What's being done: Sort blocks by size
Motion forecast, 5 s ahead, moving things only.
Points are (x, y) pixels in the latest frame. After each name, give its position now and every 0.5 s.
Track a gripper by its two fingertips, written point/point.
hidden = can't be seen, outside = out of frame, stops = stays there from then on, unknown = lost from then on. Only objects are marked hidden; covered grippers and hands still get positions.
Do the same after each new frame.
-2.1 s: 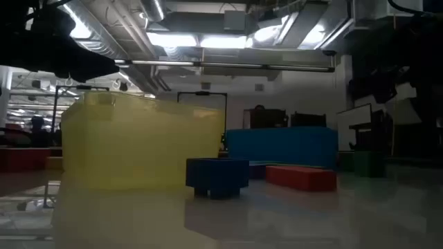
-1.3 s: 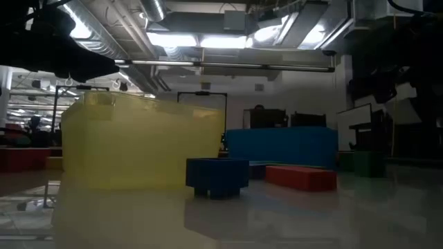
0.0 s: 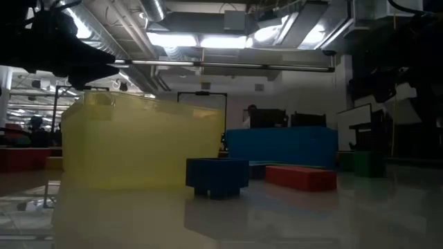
green block: hidden hidden hidden hidden hidden hidden hidden hidden hidden (154, 85) (146, 81)
robot's left gripper: (117, 71)/(114, 61) (118, 62)/(115, 50) (124, 61)/(124, 51) (143, 86)/(149, 80) (145, 132)/(152, 130) (139, 150)/(147, 150) (138, 157)/(146, 157) (149, 155)/(153, 155) (171, 120)/(174, 116) (147, 91)/(142, 82) (154, 98)/(145, 82)
robot's right gripper: (372, 68)/(348, 89) (371, 68)/(348, 89) (354, 58)/(341, 79) (354, 49)/(341, 71) stops

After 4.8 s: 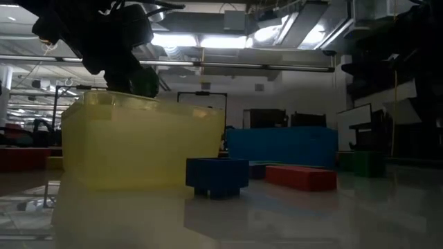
green block: (145, 82) (147, 80) (149, 77) (151, 75) (151, 76) (152, 76) (148, 82) (127, 163) stops
robot's left gripper: (153, 97)/(146, 84) (159, 96)/(149, 86) (163, 87)/(152, 76) (163, 88)/(152, 77) (161, 90)/(152, 77) (160, 91)/(155, 75) (158, 93)/(152, 77) (149, 72)/(140, 52) (60, 94)/(64, 73) (25, 121)/(41, 108) (20, 148)/(37, 141)
robot's right gripper: (354, 49)/(341, 72) (355, 40)/(341, 64) (344, 21)/(326, 48) (272, 29)/(266, 49) (204, 26)/(202, 38) (157, 28)/(157, 30) (143, 66)/(144, 67) (154, 92)/(154, 92) (159, 62)/(159, 63) (185, 62)/(186, 62) (212, 37)/(213, 37)

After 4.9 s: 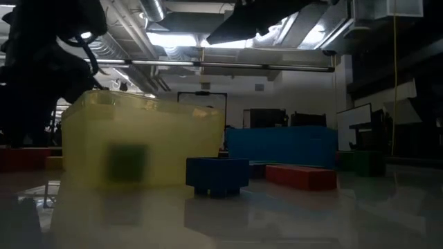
red block: (25, 160) (25, 160) (25, 160) (25, 160) (25, 160) (25, 160) (25, 160) (25, 160) (20, 154) (88, 135) (173, 113)
robot's left gripper: (17, 146)/(34, 139) (27, 151)/(44, 144) (19, 165)/(31, 163) (30, 162)/(32, 161) (34, 131)/(34, 128) (28, 143)/(24, 136) (50, 141)/(33, 134) (24, 168)/outside (1, 167)/outside (33, 89)/(27, 85) (215, 42)/(215, 41)
robot's right gripper: (208, 43)/(208, 43) (227, 30)/(227, 30) (237, 24)/(237, 24) (253, 9)/(253, 9) (256, 14)/(256, 14) (256, 15)/(256, 15) (270, 27)/(271, 27) (323, 43)/(323, 44) (349, 70)/(349, 71) (360, 81)/(357, 88) (367, 99)/(362, 105)

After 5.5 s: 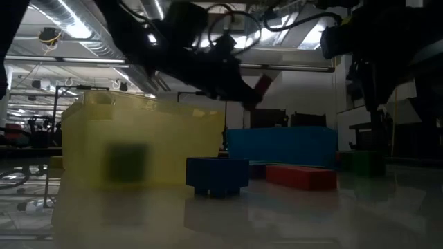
green block: (369, 164) (369, 164) (369, 164) (369, 164) (346, 138) (308, 96) (264, 61) (217, 44) (203, 52) (192, 72) (181, 165)
robot's left gripper: (260, 100)/(262, 100) (266, 97)/(272, 95) (264, 97)/(270, 97) (264, 97)/(270, 96) (252, 83)/(256, 82) (199, 71)/(199, 65) (189, 75)/(188, 70) stops
robot's right gripper: (376, 110)/(368, 116) (374, 125)/(362, 130) (367, 148)/(352, 148) (367, 153)/(351, 154) (368, 181)/(358, 179) (333, 134)/(323, 137) (250, 75)/(239, 75) (208, 59)/(197, 55) (191, 71)/(179, 66) (189, 75)/(177, 70) (194, 83)/(179, 74)

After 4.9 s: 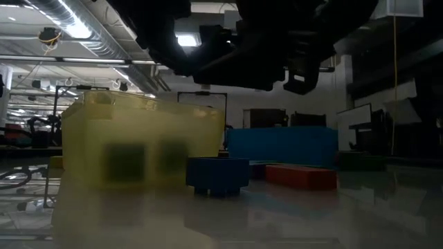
green block: (173, 158) (181, 165) stops
robot's left gripper: (189, 75)/(189, 70) (195, 75)/(193, 69) (214, 124)/(213, 120) (211, 146)/(211, 144) (212, 158)/(214, 158) (198, 155)/(202, 155) (190, 141)/(194, 141) (203, 148)/(196, 152) (203, 150)/(195, 155) stops
robot's right gripper: (190, 82)/(173, 73) (244, 80)/(232, 75) (287, 52)/(275, 52) (300, 28)/(288, 30) (307, 20)/(296, 23) (327, 38)/(314, 42) (328, 40)/(316, 44) (345, 58)/(335, 60) (354, 80)/(343, 80) (352, 86)/(342, 86) (352, 86)/(342, 86)

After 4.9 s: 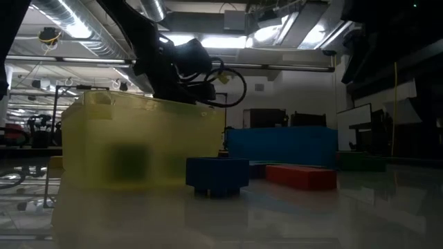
flat dark blue block: hidden hidden hidden (231, 94) (263, 92) hidden hidden hidden hidden hidden hidden
flat green block: (372, 163) (372, 163) (372, 163) (372, 163) (372, 163) (373, 163) (378, 164) (384, 165) (388, 165) stops
robot's left gripper: (203, 151)/(198, 154) (188, 158)/(187, 160) (188, 147)/(188, 147) (237, 93)/(238, 91) (263, 103)/(266, 101) (261, 108)/(267, 105) stops
robot's right gripper: (352, 86)/(342, 86) (352, 86)/(343, 87) (362, 110)/(357, 111) (361, 144)/(368, 145) (360, 149)/(368, 151) (357, 150)/(364, 153) (361, 176)/(369, 174) (363, 175)/(369, 173) (361, 162)/(365, 163) (365, 164)/(367, 163) (365, 153)/(368, 152)

